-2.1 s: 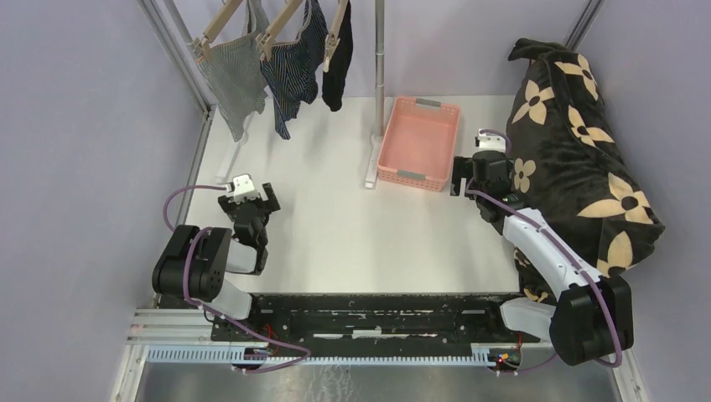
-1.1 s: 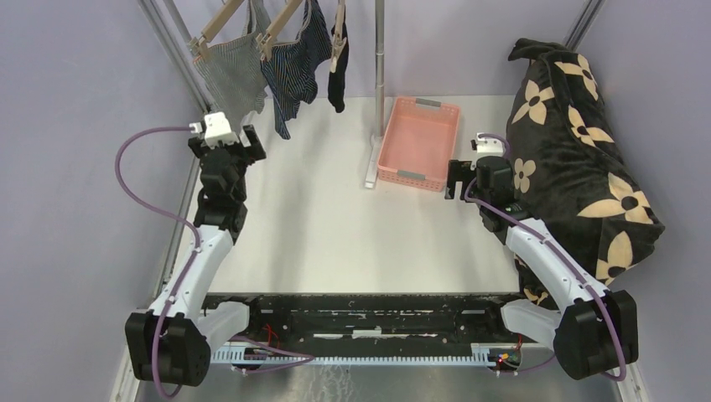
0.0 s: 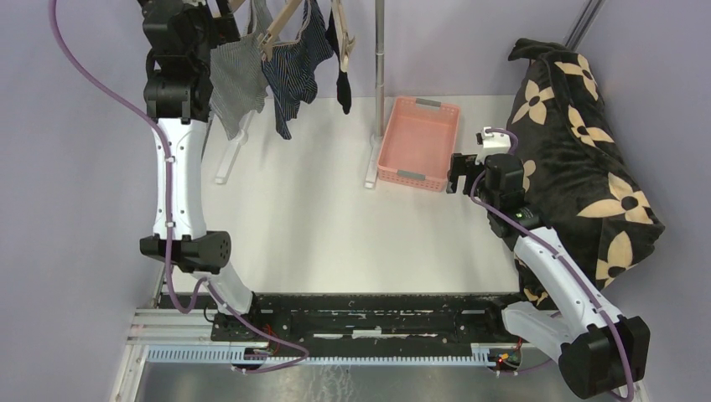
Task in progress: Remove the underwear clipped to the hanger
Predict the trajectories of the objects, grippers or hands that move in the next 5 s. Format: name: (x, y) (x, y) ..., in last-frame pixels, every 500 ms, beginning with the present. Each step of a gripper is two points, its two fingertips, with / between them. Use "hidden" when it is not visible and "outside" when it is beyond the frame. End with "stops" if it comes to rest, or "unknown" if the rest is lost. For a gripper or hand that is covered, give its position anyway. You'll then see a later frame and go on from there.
grey striped underwear: (233, 73) (231, 73) (231, 73) (230, 73) (231, 71) (234, 70) (238, 69) (239, 63) (247, 54) (251, 45) (250, 56)
wooden clip hanger: (226, 12) (226, 12) (228, 10) (229, 9) (231, 8) (230, 9) (227, 11) (215, 9) (214, 6) (213, 6) (215, 24)
robot's left gripper: (179, 16)/(222, 10) (145, 23)/(188, 18) (176, 24)/(213, 22) (188, 26)/(222, 23) (194, 21)/(227, 17) (199, 18)/(227, 13) (201, 26)/(222, 24) (209, 28)/(210, 28) (211, 25)/(212, 25) (213, 15)/(214, 15) (209, 27)/(209, 27)
robot's right gripper: (450, 173)/(483, 170) (448, 173)/(482, 170) (446, 174)/(479, 171) (444, 174)/(478, 170) (443, 173)/(476, 169) (443, 173)/(477, 169) (441, 173)/(474, 168) (440, 172)/(473, 167) stops

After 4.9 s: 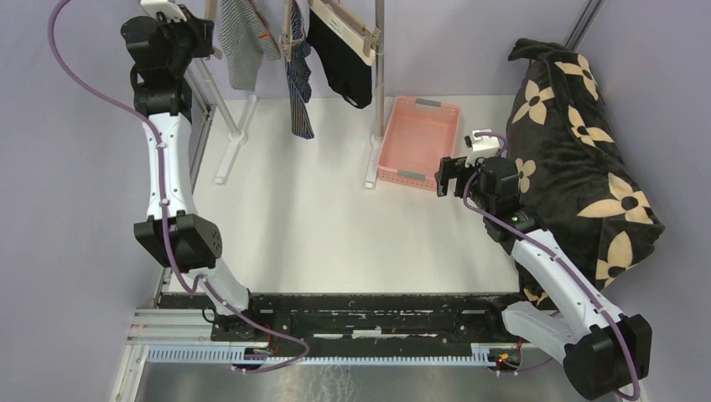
grey striped underwear: (246, 40) (264, 108) (284, 147) (340, 198) (359, 202) (371, 215) (376, 234) (378, 239) (380, 239) (380, 236) (385, 201)
wooden clip hanger: (211, 10) (230, 73) (258, 134) (304, 180) (320, 186) (324, 188) (320, 181) (269, 150) (225, 142) (205, 122) (207, 66)
robot's left gripper: (210, 22)/(210, 22) (224, 96)/(225, 96) (246, 158)/(247, 158) (283, 203)/(284, 203) (293, 204)/(293, 204) (295, 208)/(296, 208) (294, 201)/(294, 202) (252, 166)/(253, 167) (214, 172)/(215, 172) (202, 154)/(203, 153) (208, 90)/(209, 90)
robot's right gripper: (437, 174)/(469, 168) (433, 176)/(464, 169) (403, 143)/(431, 132) (380, 143)/(395, 123) (377, 163)/(381, 143) (362, 163)/(363, 150) (362, 164)/(363, 152) (374, 168)/(385, 151) (370, 255)/(382, 235) (380, 243)/(380, 243) (388, 187)/(388, 187)

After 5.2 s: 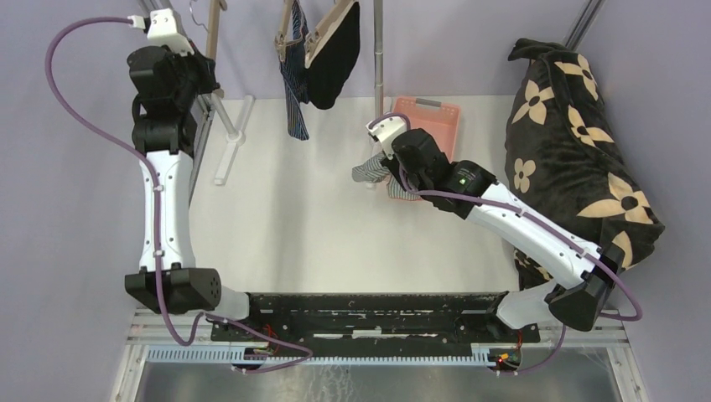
grey striped underwear: (389, 175) (410, 171) (430, 156) (424, 155) (419, 157) (415, 152) (408, 140) (418, 150) stops
navy striped underwear: (293, 72) (290, 72) (286, 73) (283, 74) (282, 72) (277, 74) (273, 71) (270, 74) (268, 70) (265, 71) (262, 71)
wooden clip hanger: (212, 36) (203, 14) (197, 4) (196, 2) (193, 1) (191, 3) (192, 9) (191, 7) (186, 10) (185, 14) (183, 17)
robot's left gripper: (210, 62)/(211, 61) (205, 36)/(205, 36) (192, 22)/(193, 22) (197, 21)/(198, 21) (181, 40)/(214, 31) (156, 41)/(195, 31) (159, 35)/(201, 32) (183, 5)/(217, 4) outside/(246, 0) (243, 14)/(267, 18) (249, 4)/(273, 9)
robot's right gripper: (401, 165)/(401, 165) (435, 152)/(435, 152) (445, 138)/(445, 138) (432, 142)/(432, 142) (419, 148)/(419, 148) (406, 143)/(406, 143) (412, 128)/(413, 127) (415, 149)/(435, 145) (420, 133)/(442, 129) (421, 137)/(442, 131) (412, 140)/(433, 133)

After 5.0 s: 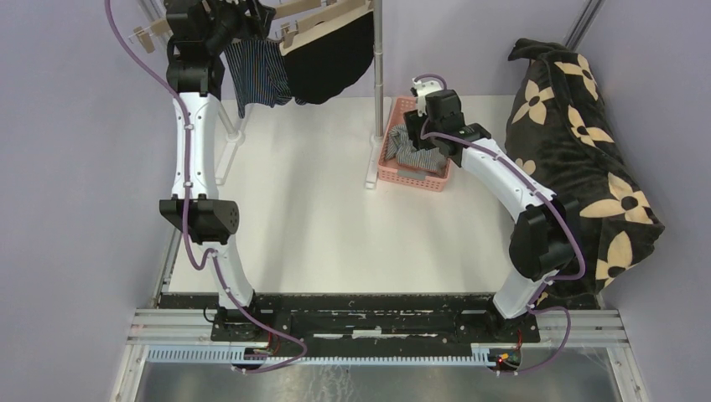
navy striped underwear: (262, 71) (267, 66) (277, 59) (290, 51) (289, 49) (287, 52) (285, 49) (279, 50) (271, 54) (265, 99) (281, 172)
wooden clip hanger: (278, 12) (279, 9) (278, 8) (274, 8) (273, 7) (272, 7) (266, 7) (258, 9) (250, 12) (254, 56) (271, 136)
robot's left gripper: (249, 4)/(273, 9) (244, 12)/(269, 17) (249, 13)/(264, 16) (263, 18)/(270, 20) (268, 15)/(273, 16) (271, 13)/(272, 14) (268, 10)/(270, 11) (257, 13)/(259, 13) (241, 8)/(243, 8) (252, 82)/(254, 82) (259, 159)/(261, 160)
robot's right gripper: (412, 140)/(433, 133) (405, 143)/(425, 135) (399, 147)/(419, 138) (397, 147)/(417, 138) (394, 149)/(414, 139) (395, 149)/(415, 138) (393, 150)/(413, 139) (392, 152)/(411, 141) (389, 154)/(408, 144) (389, 154)/(408, 144) (383, 148)/(406, 134)

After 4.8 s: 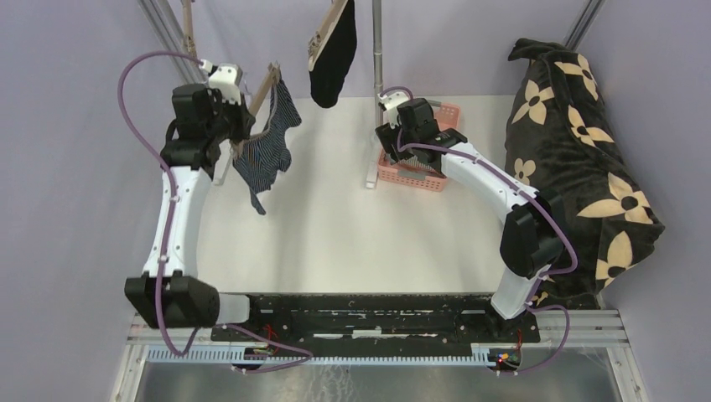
navy striped underwear: (267, 147) (295, 197) (317, 209) (330, 215) (330, 221) (316, 236) (310, 239) (314, 226) (343, 221) (333, 213) (339, 212)
wooden clip hanger: (258, 103) (284, 168) (303, 177) (315, 182) (318, 182) (318, 182) (317, 162) (320, 141) (344, 138) (339, 118) (339, 118)
robot's left gripper: (251, 119)/(253, 119) (272, 179)/(274, 180) (297, 205)/(298, 206) (300, 197)/(301, 198) (302, 199)/(303, 200) (305, 201)/(305, 202) (302, 182)/(303, 183) (306, 162)/(307, 163) (333, 159)/(333, 160) (330, 145)/(331, 146) (333, 144)/(334, 145)
robot's right gripper: (389, 152)/(409, 141) (381, 143)/(399, 130) (372, 154)/(377, 139) (362, 163)/(363, 145) (354, 158)/(354, 143) (352, 151)/(352, 151) (350, 166)/(355, 145) (341, 149)/(352, 125) (334, 132)/(344, 108) (334, 129)/(343, 106) (332, 120)/(338, 103)

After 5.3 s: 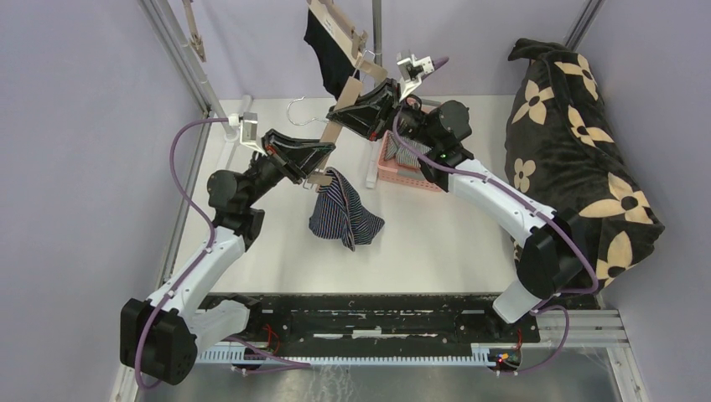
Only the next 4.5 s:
navy striped underwear: (343, 212) (345, 208) (350, 207) (351, 207) (351, 209) (352, 218) (353, 227) (353, 233) stops
robot's left gripper: (334, 142)/(334, 143) (334, 143)/(337, 147) (321, 153)/(330, 164) (320, 154)/(330, 164) (301, 153)/(315, 161) (322, 156)/(334, 173) (330, 164)/(333, 168) (321, 151)/(332, 165) (326, 145)/(335, 157) (332, 149)/(336, 155)

